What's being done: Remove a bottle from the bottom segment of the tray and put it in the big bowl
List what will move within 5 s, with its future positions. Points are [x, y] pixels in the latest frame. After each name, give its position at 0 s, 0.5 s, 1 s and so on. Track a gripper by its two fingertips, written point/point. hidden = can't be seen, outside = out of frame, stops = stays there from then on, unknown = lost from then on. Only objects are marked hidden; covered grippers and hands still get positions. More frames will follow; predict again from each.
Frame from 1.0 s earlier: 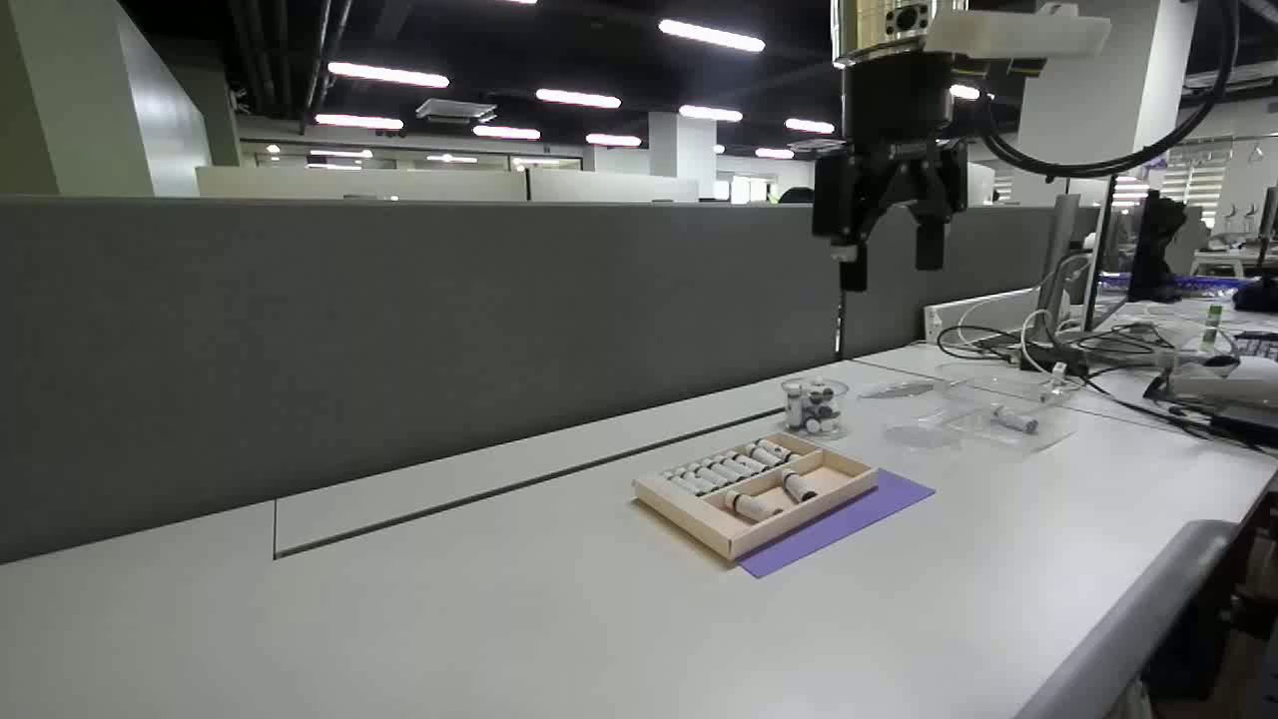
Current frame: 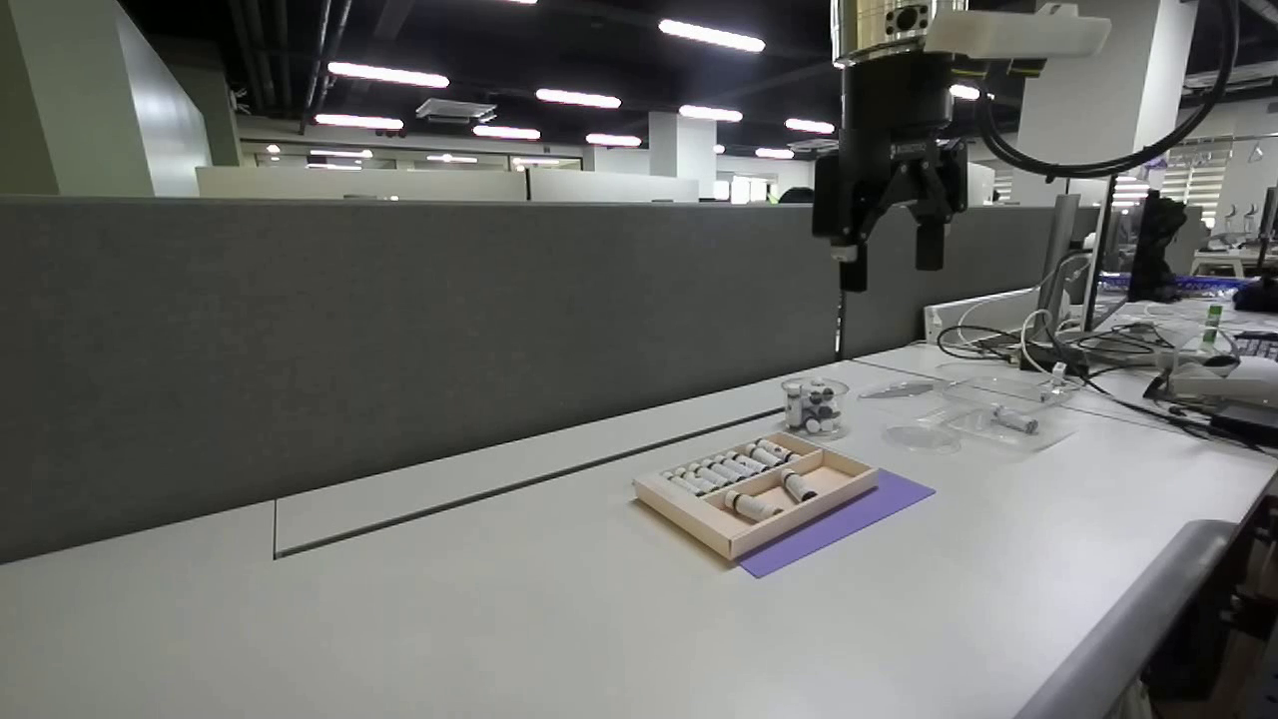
small white bottle with dark cap: [799, 487] [799, 487] [799, 487] [799, 487] [799, 487] [799, 487] [799, 487] [799, 487] [801, 485] [808, 476] [863, 430]
black robot gripper: [853, 290]/[931, 270] [846, 288]/[913, 265] [807, 303]/[861, 285] [765, 353]/[819, 349] [769, 378]/[823, 374] [773, 403]/[827, 399] [787, 441]/[840, 437] [795, 479]/[840, 472] [800, 493]/[832, 486] [806, 486]/[821, 482] [859, 439]/[874, 436]

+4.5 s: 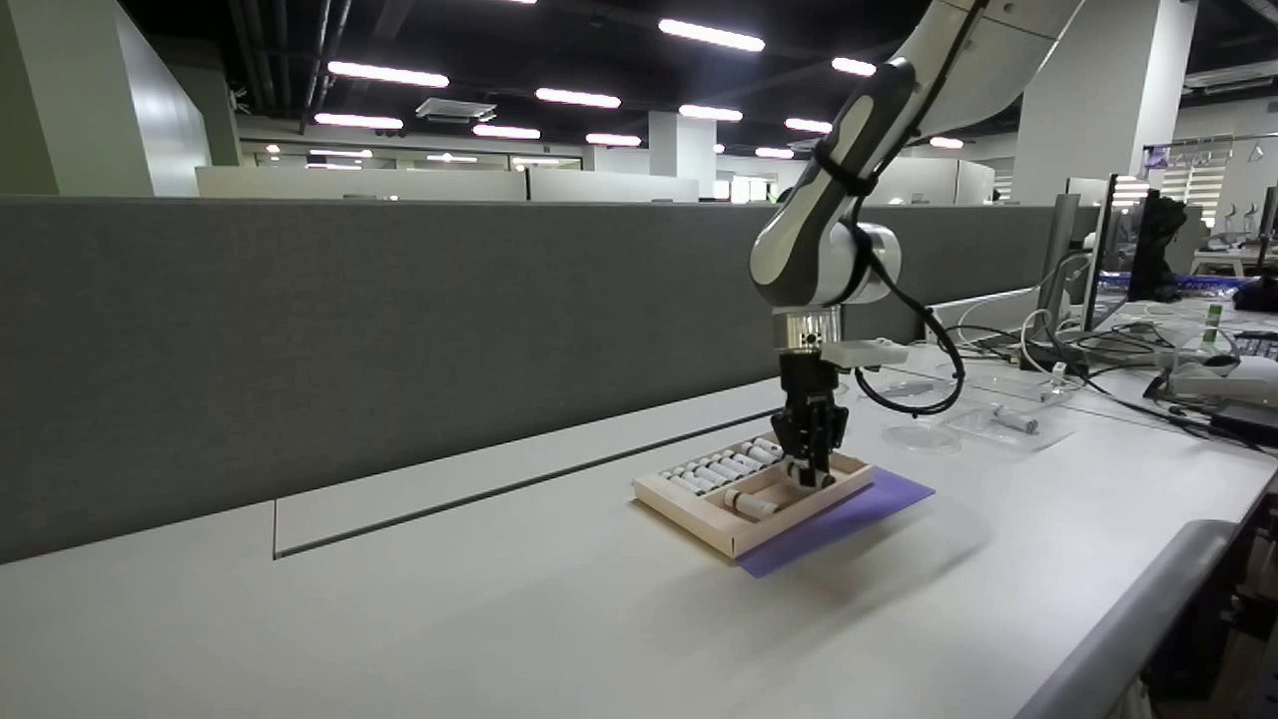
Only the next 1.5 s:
small white bottle with dark cap: [809, 475] [867, 426] [924, 377] [978, 332]
black robot gripper: [807, 485]/[821, 481] [863, 436]/[878, 432] [918, 386]/[935, 383] [971, 340]/[988, 337]

